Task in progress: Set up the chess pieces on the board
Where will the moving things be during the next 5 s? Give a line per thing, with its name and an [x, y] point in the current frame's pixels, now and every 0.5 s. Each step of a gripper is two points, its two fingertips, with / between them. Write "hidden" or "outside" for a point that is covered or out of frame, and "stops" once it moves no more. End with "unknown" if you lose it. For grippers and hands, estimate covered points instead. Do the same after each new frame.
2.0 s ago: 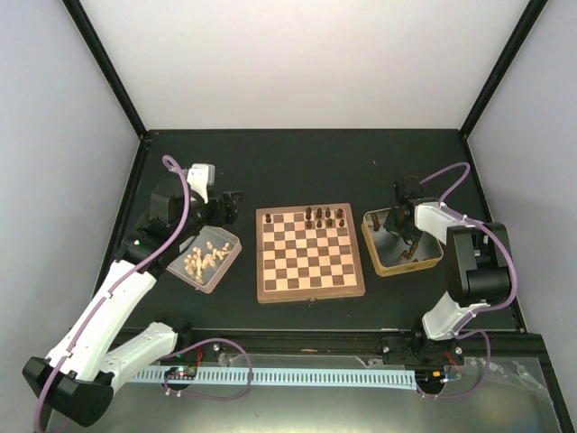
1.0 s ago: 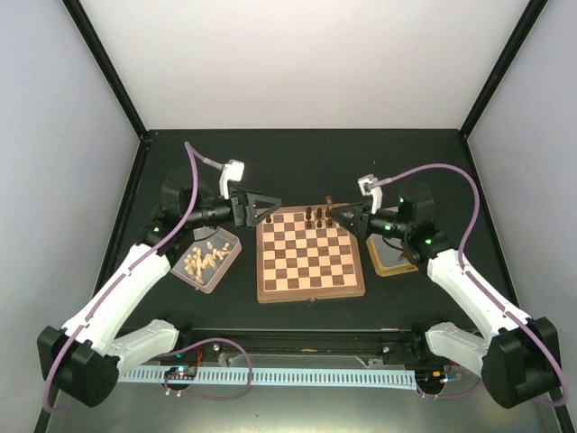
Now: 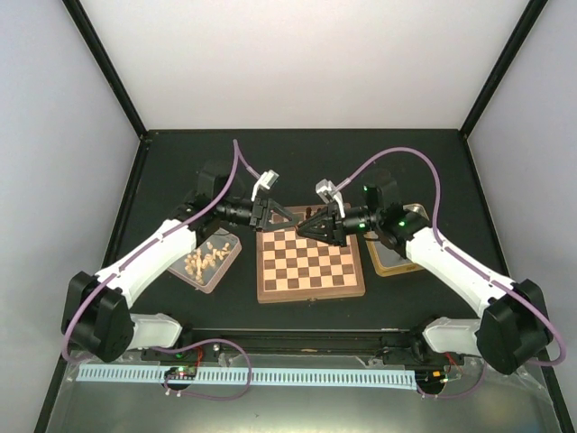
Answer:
left gripper: [299, 219]/[298, 224] [298, 216]/[298, 220] [293, 211]/[289, 215] [297, 211]/[291, 213] [301, 213]/[294, 214] [300, 213]/[294, 214] [301, 214]/[293, 214] [297, 212]/[290, 213] [279, 204]/[275, 210] [274, 200]/[271, 208] [280, 202]/[276, 210]
right gripper: [298, 227]/[298, 233] [304, 222]/[301, 235] [344, 211]/[342, 222] [360, 208]/[359, 218] [359, 208]/[358, 219] [359, 209]/[358, 220] [359, 209]/[358, 220] [361, 208]/[360, 219] [372, 213]/[373, 223] [374, 218]/[378, 226] [371, 220]/[378, 225]

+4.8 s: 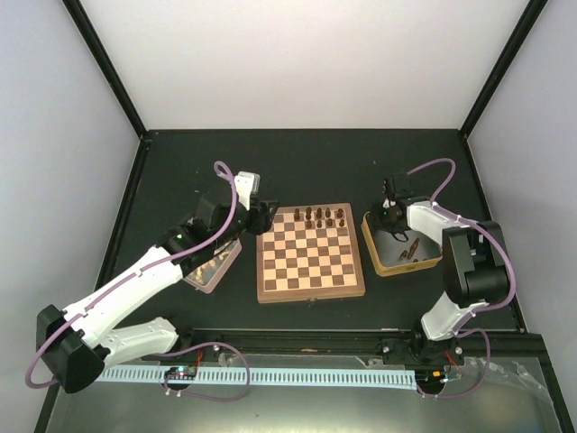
dark chess knight: hidden hidden hidden hidden [297, 218] [294, 218] [294, 219] [293, 217] [295, 206] [295, 198] [292, 200]
left gripper: [279, 201]/[276, 209] [280, 202]/[277, 210] [285, 202]/[282, 209] [294, 206]/[291, 212] [303, 212]/[301, 216] [302, 213]/[300, 218] [299, 214]/[297, 219] [296, 213]/[295, 217] [295, 199]/[294, 204] [294, 189]/[293, 195] [281, 188]/[280, 194]
right gripper: [371, 219]/[378, 226] [371, 221]/[378, 224] [366, 210]/[369, 216] [331, 214]/[332, 219] [295, 220]/[295, 225] [292, 221]/[292, 226] [291, 222]/[291, 226] [291, 220]/[291, 224] [297, 205]/[295, 210] [299, 195]/[297, 200] [295, 198]/[293, 203]

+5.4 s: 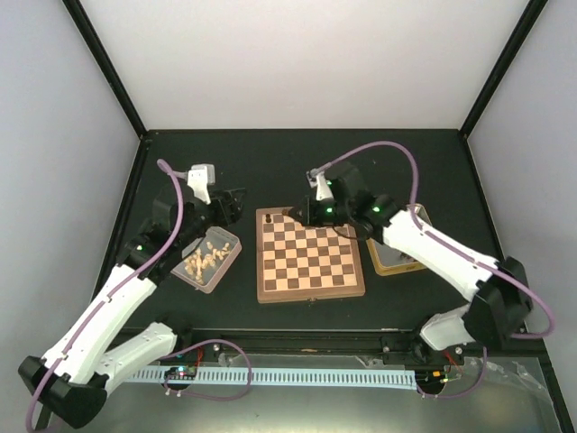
left gripper: [247, 189]/[244, 196] [230, 188]/[229, 195] [228, 188]/[226, 195] [227, 188]/[226, 195] [227, 188]/[225, 196] [227, 189]/[225, 196] [227, 189]/[225, 196] [228, 189]/[226, 196] [230, 190]/[228, 197] stops
right gripper: [288, 211]/[288, 216] [286, 247]/[290, 250] [281, 253]/[286, 255] [277, 250]/[282, 253] [271, 232]/[276, 234] [271, 220]/[277, 220] [273, 216]/[279, 216] [272, 216]/[281, 216] [314, 209]/[323, 211] [375, 223]/[383, 227] [395, 244]/[402, 248]

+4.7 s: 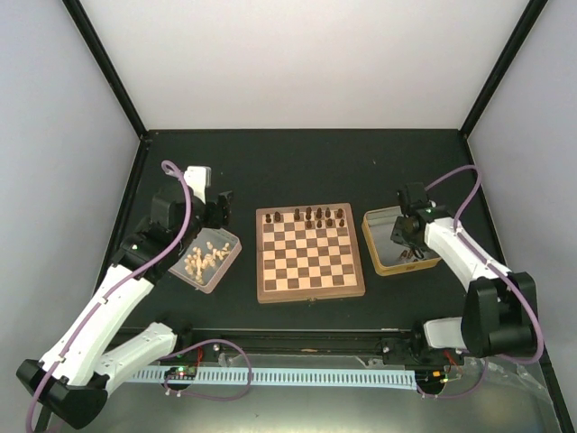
left gripper: [234, 190]/[232, 198] [234, 190]/[232, 198] [234, 190]/[232, 198] [234, 190]/[232, 198] [231, 190]/[229, 197] [227, 189]/[225, 196] [223, 189]/[221, 196] [217, 189]/[216, 196] stops
right gripper: [394, 239]/[402, 244] [395, 247]/[402, 250] [393, 242]/[399, 245] [362, 226]/[368, 228] [311, 217]/[316, 219] [281, 216]/[287, 219] [254, 216]/[260, 219] [259, 223]/[264, 225] [261, 226]/[267, 227] stops

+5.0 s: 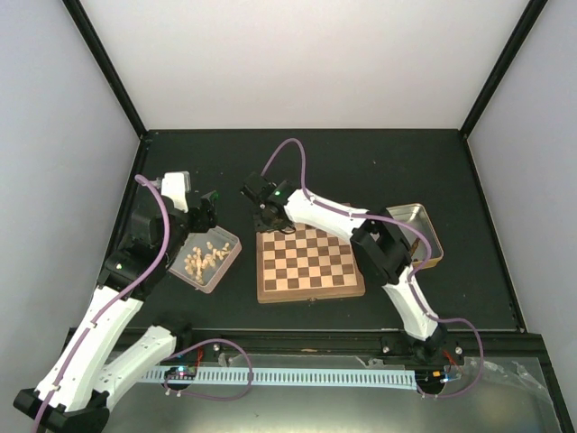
dark chess bishop: [413, 248] [413, 248] [413, 248] hidden hidden hidden hidden [411, 249] [409, 239] [377, 230] [342, 221]
left gripper: [217, 190]/[216, 198] [217, 191]/[216, 198] [217, 191]/[217, 198] [218, 191]/[217, 198] [219, 191]/[218, 197] [227, 189]/[226, 195] [235, 187]/[234, 193] [239, 186]/[237, 192] [241, 187]/[239, 193] [266, 205]/[265, 211] [295, 226]/[295, 230]
right gripper: [262, 226]/[269, 227] [260, 229]/[268, 232] [260, 231]/[268, 234] [265, 229]/[273, 232] [274, 228]/[282, 231] [326, 235]/[334, 238] [378, 243]/[386, 246] [408, 245]/[415, 247] [405, 236]/[411, 238] [376, 226]/[380, 229] [342, 215]/[344, 220]

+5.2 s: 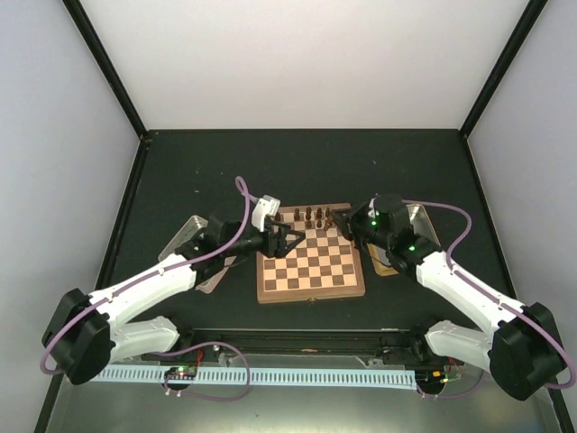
dark chess bishop: [330, 218] [315, 225] [312, 225] [306, 229] hidden hidden hidden hidden hidden hidden [288, 215]
left gripper: [305, 234]/[305, 237] [315, 235]/[315, 239] [312, 231]/[312, 235] [304, 232]/[305, 236] [290, 252]/[293, 255] [280, 266]/[285, 268] [280, 266]/[284, 267] [280, 265]/[284, 267] [287, 234]/[292, 235] [286, 218]/[292, 219] [284, 215]/[291, 216]
right gripper: [331, 212]/[332, 217] [316, 218]/[317, 224] [314, 218]/[316, 226] [320, 209]/[324, 219] [337, 215]/[339, 228] [346, 221]/[346, 236] [349, 223]/[349, 238] [351, 225]/[351, 240] [358, 227]/[354, 241] stops

